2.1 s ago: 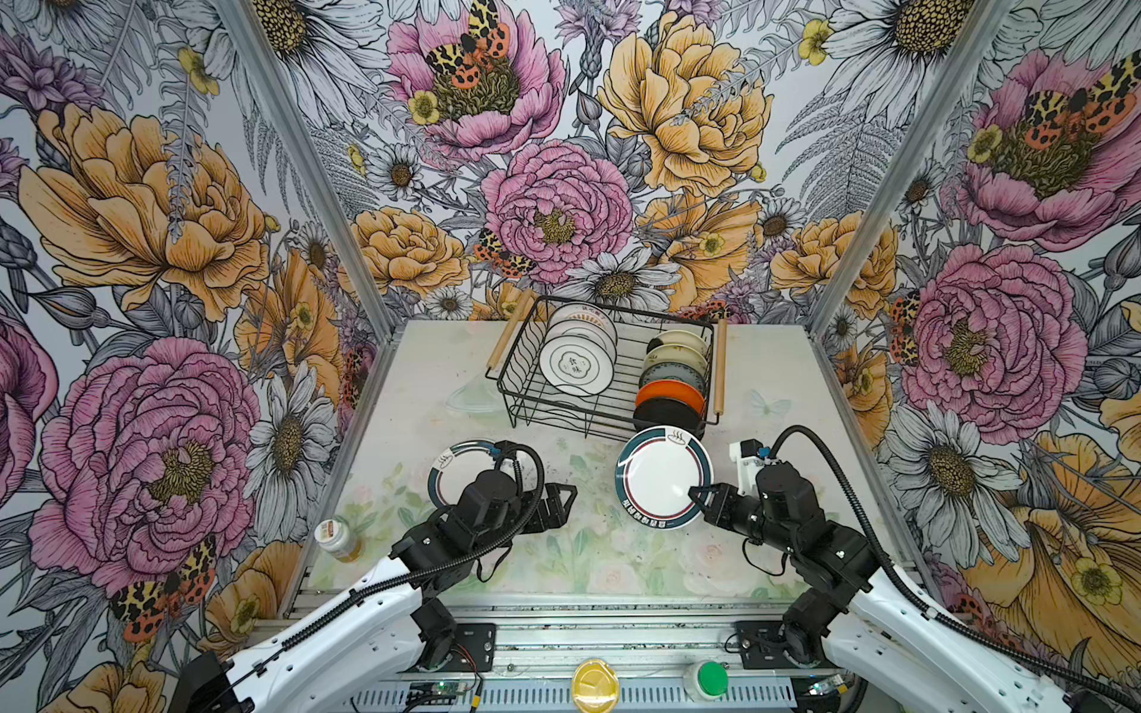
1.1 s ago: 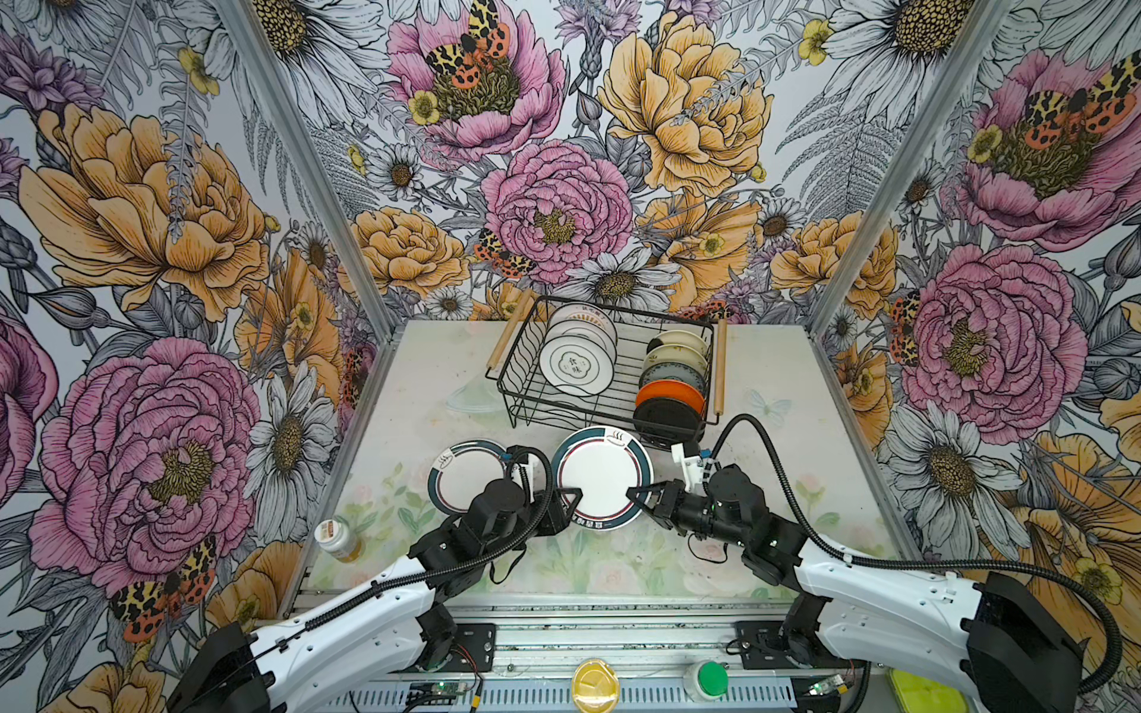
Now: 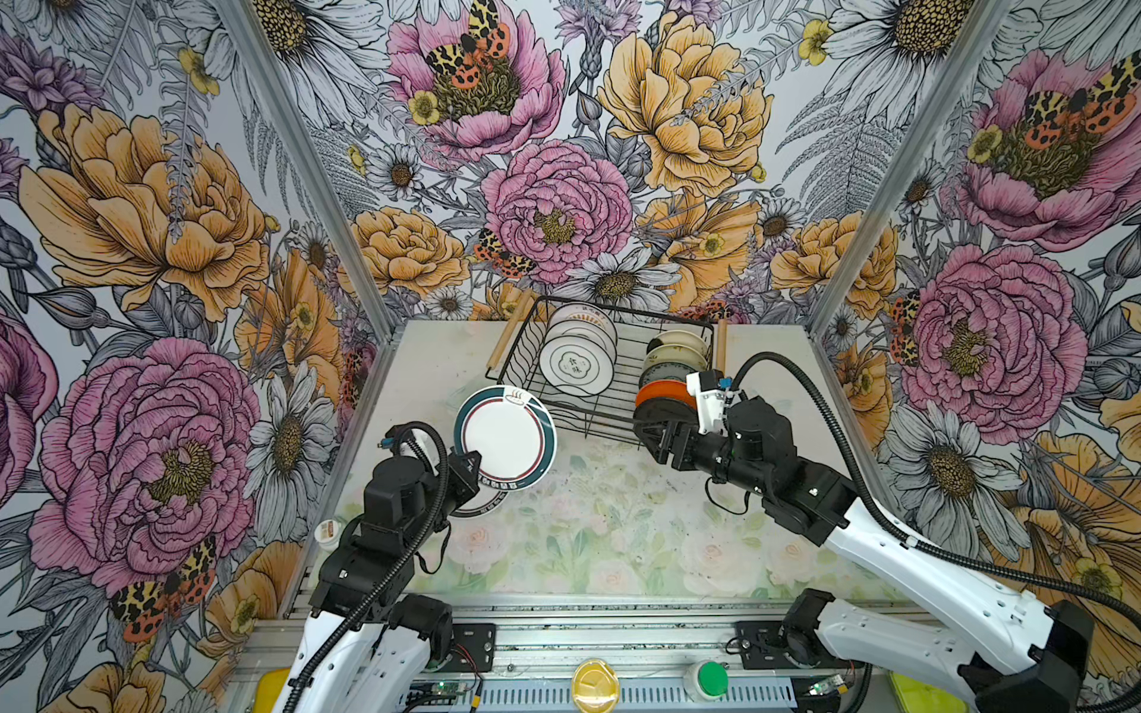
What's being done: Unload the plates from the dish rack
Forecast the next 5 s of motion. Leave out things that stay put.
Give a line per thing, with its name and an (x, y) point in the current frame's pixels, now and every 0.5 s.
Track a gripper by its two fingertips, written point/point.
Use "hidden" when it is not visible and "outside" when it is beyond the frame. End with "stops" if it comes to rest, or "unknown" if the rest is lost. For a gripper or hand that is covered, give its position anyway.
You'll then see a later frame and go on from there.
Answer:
white plate with teal and red rim: (505, 438) (453, 469) (458, 479) (463, 479) stops
robot's left gripper: (477, 457)/(479, 455) (433, 486)/(435, 484) (442, 495)/(444, 492) (443, 496)/(448, 490) (441, 507)/(452, 491) (441, 515)/(455, 495) (437, 522)/(457, 493) (436, 520)/(458, 491) (439, 513)/(462, 483) (436, 507)/(460, 478) (434, 503)/(463, 468)
robot's right gripper: (634, 428)/(658, 430) (643, 410)/(677, 404) (627, 404)/(661, 395) (616, 406)/(649, 396) (612, 403)/(644, 393) (613, 402)/(645, 392) (610, 405)/(642, 395) (608, 404)/(641, 393) (609, 404)/(641, 392) (602, 402)/(641, 385) (596, 377)/(634, 363)

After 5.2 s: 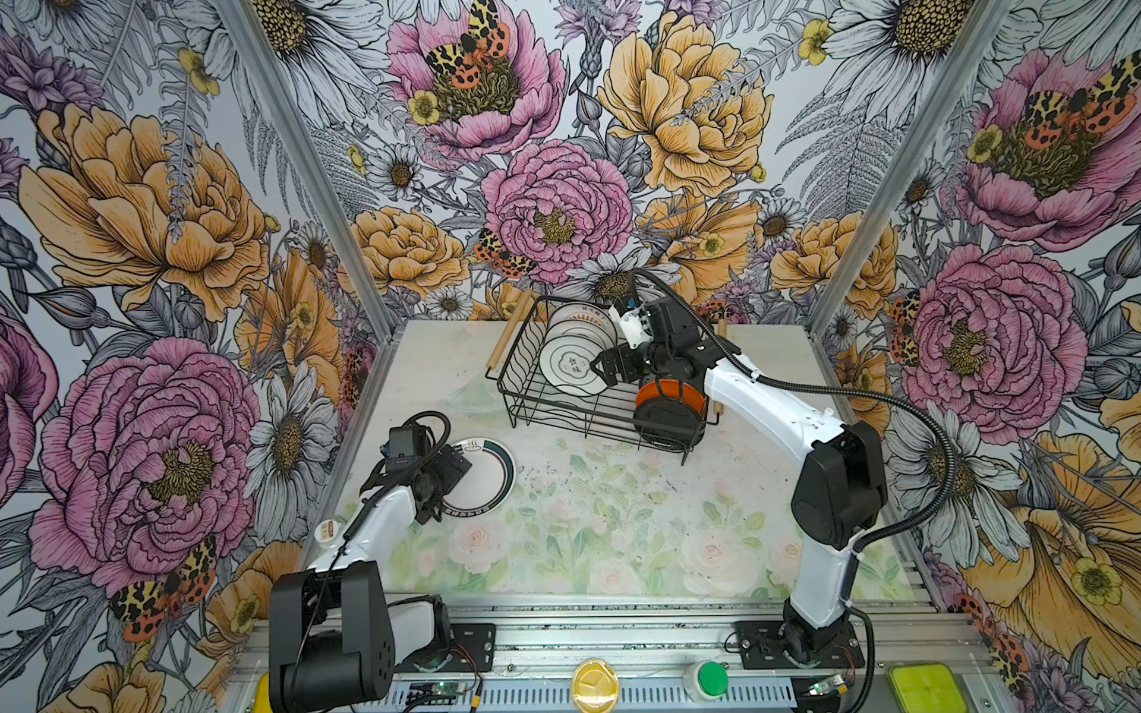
white plate with black characters: (576, 365) (576, 365) (576, 365) (576, 365) (575, 363) (577, 357) (587, 343) (619, 336) (660, 416) (655, 483) (609, 490)
robot's left gripper: (433, 500)/(463, 463) (425, 496)/(456, 458) (423, 486)/(452, 448) (424, 486)/(453, 449) (428, 487)/(457, 450) (440, 482)/(469, 445) (452, 475)/(485, 443) (469, 472)/(507, 450) (481, 480)/(517, 462) (523, 506)/(558, 497) (548, 505)/(581, 499)
robot's right gripper: (592, 366)/(628, 352) (583, 364)/(614, 349) (583, 360)/(609, 344) (590, 361)/(604, 349) (589, 357)/(593, 352) (592, 356)/(593, 354) (605, 330)/(606, 328) (643, 319)/(645, 316) (702, 428)/(704, 427) (686, 498)/(688, 499) (633, 500)/(635, 501)

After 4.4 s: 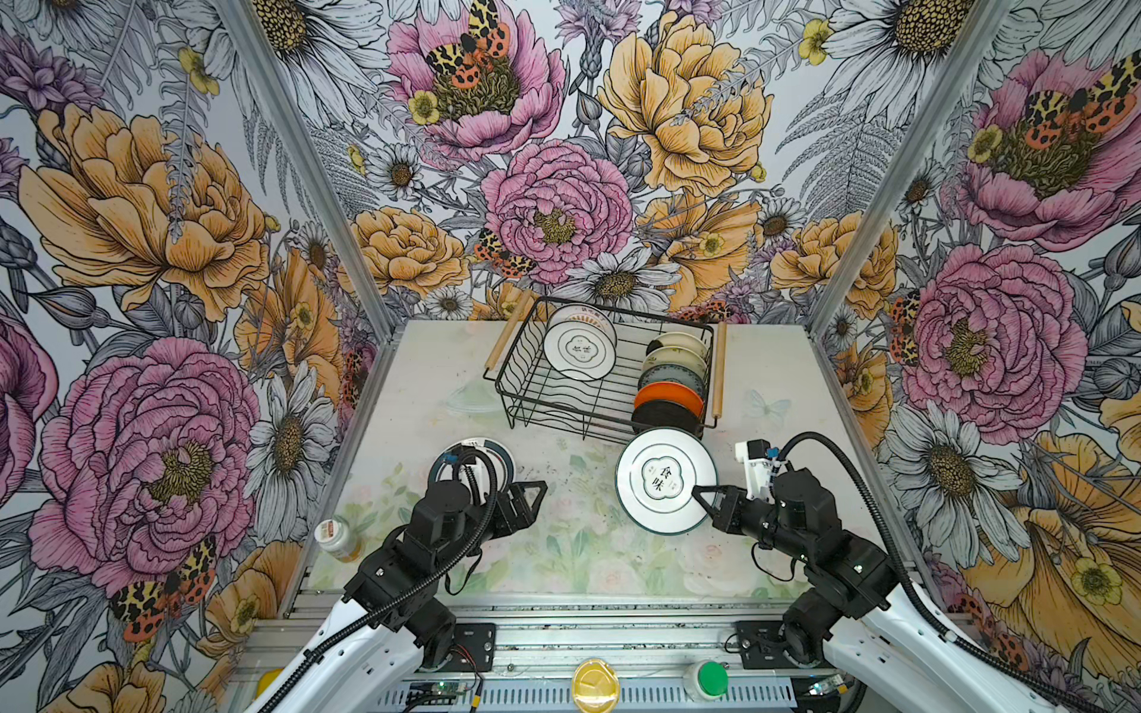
white plate with black characters: (667, 481) (621, 489) (589, 489) (582, 481) (554, 475) (493, 472) (467, 466) (460, 470) (461, 477) stops
robot's left gripper: (510, 497)/(545, 486) (545, 506)/(580, 500) (550, 502)/(570, 497) (552, 494)/(557, 492) (537, 487)/(539, 485) (471, 493)/(472, 491) (444, 483)/(446, 481) (440, 486)/(442, 483) (440, 493)/(444, 485) (434, 509)/(448, 485) (435, 516)/(450, 491)
robot's right gripper: (693, 491)/(695, 492) (647, 498)/(649, 499) (613, 495)/(614, 496) (606, 491)/(607, 493) (596, 483)/(610, 494) (612, 457)/(643, 459) (609, 438)/(642, 437) stops

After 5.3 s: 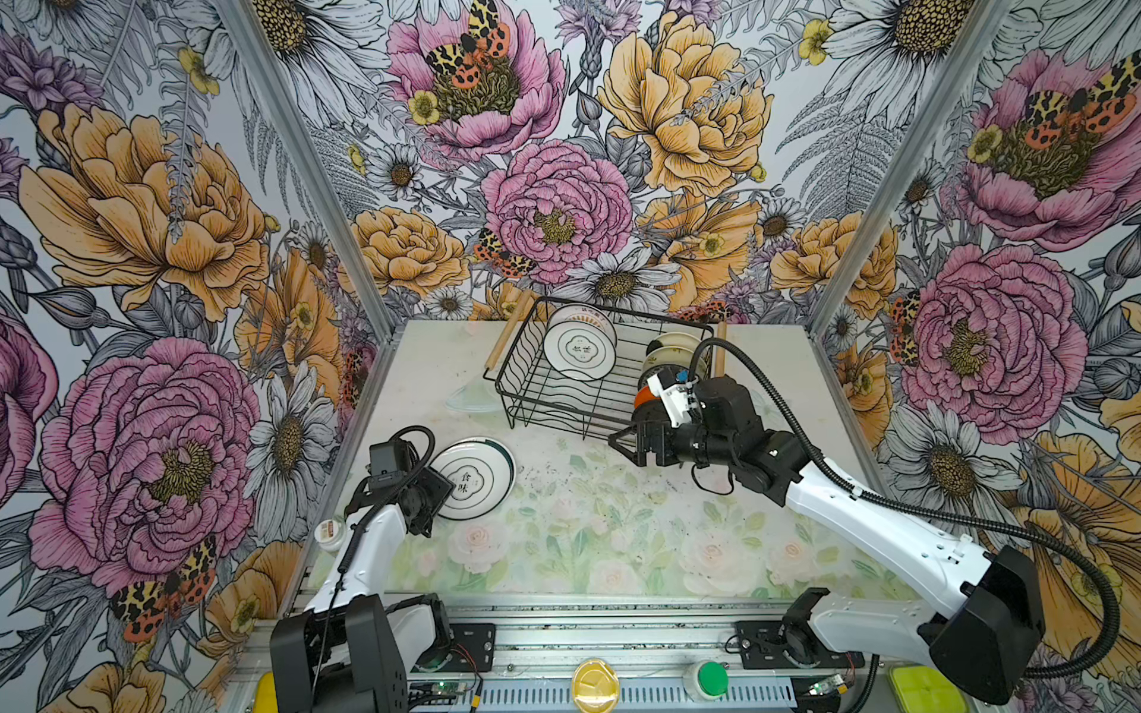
robot's left gripper: (433, 509)/(450, 484) (437, 504)/(458, 480) (428, 500)/(455, 468) (420, 497)/(449, 459) (423, 489)/(451, 451) stops
robot's right gripper: (610, 440)/(642, 436) (613, 438)/(644, 434) (609, 422)/(641, 413) (601, 357)/(634, 338) (599, 347)/(628, 327) (595, 345)/(617, 329) (594, 342)/(608, 331) stops

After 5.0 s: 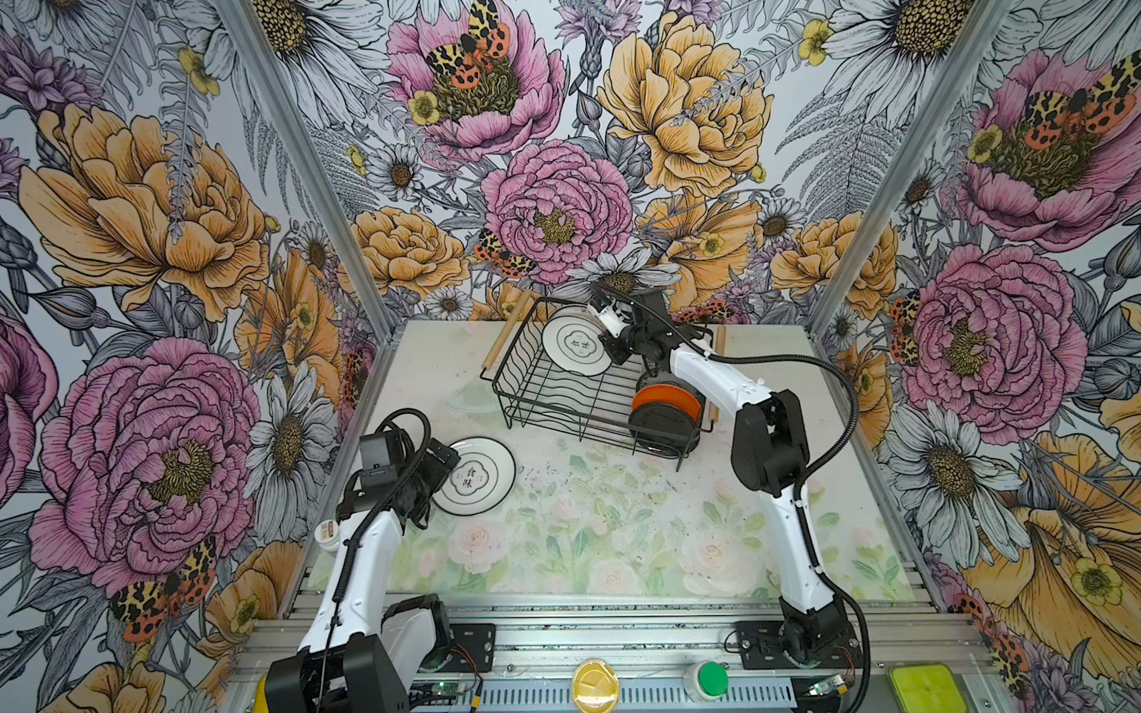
white plate with black characters: (578, 346) (585, 310) (620, 363) (656, 416) (664, 461) (631, 496) (593, 491) (580, 477) (557, 472) (527, 471) (494, 472)
robot's left gripper: (430, 492)/(456, 452) (439, 492)/(464, 453) (470, 472)/(505, 443) (483, 482)/(520, 459) (506, 487)/(541, 468) (527, 492)/(559, 479) (539, 492)/(565, 482) (551, 489)/(562, 485) (553, 483)/(555, 482) (493, 481)/(495, 479) (457, 485)/(458, 482)
robot's right gripper: (600, 337)/(602, 335) (611, 302)/(613, 301) (644, 307)/(646, 304) (713, 407)/(716, 405) (698, 474)/(700, 474) (664, 506)/(666, 506) (623, 498)/(625, 498) (609, 486)/(611, 487) (602, 480)/(615, 488) (603, 442)/(636, 438) (651, 356)/(700, 347)

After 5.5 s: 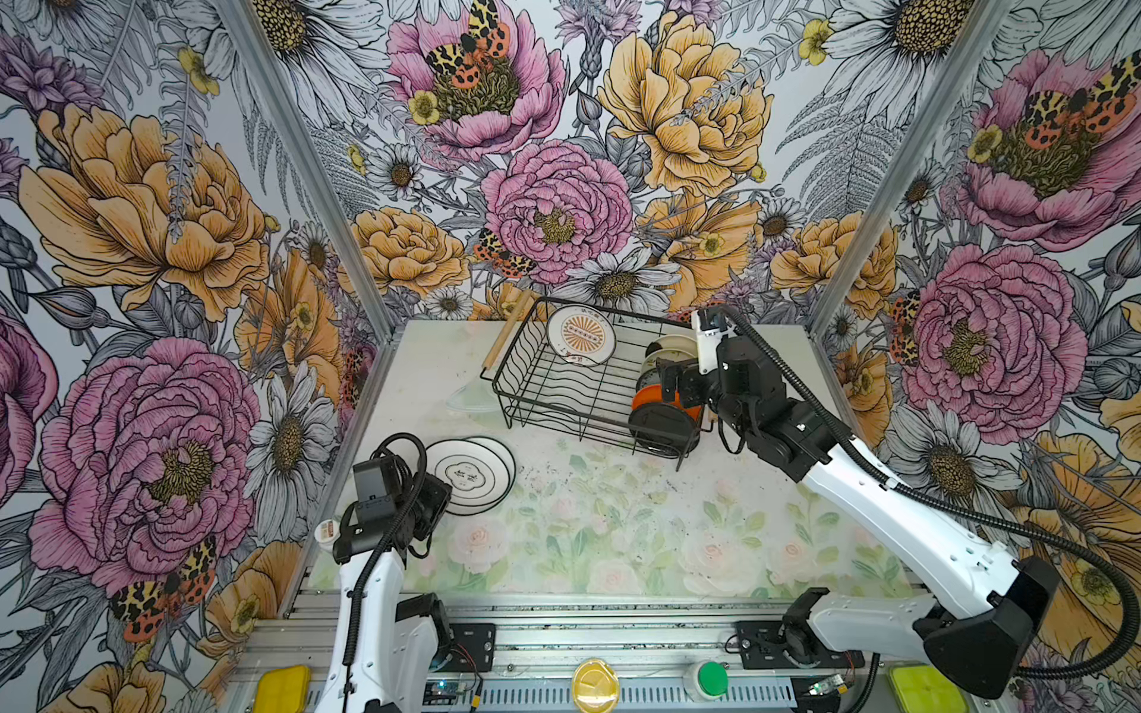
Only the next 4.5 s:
robot's left gripper: (448, 491)/(450, 487) (443, 494)/(451, 480) (443, 506)/(454, 486) (441, 511)/(454, 487) (440, 516)/(455, 489) (441, 516)/(457, 489) (445, 508)/(463, 483) (447, 506)/(467, 480) (438, 503)/(461, 472) (430, 476)/(458, 438)
robot's right gripper: (658, 362)/(710, 351) (647, 374)/(696, 361) (646, 382)/(695, 368) (645, 386)/(693, 372) (644, 387)/(692, 373) (643, 391)/(690, 376) (643, 391)/(690, 376) (640, 394)/(686, 378) (621, 380)/(661, 354) (609, 332)/(642, 306)

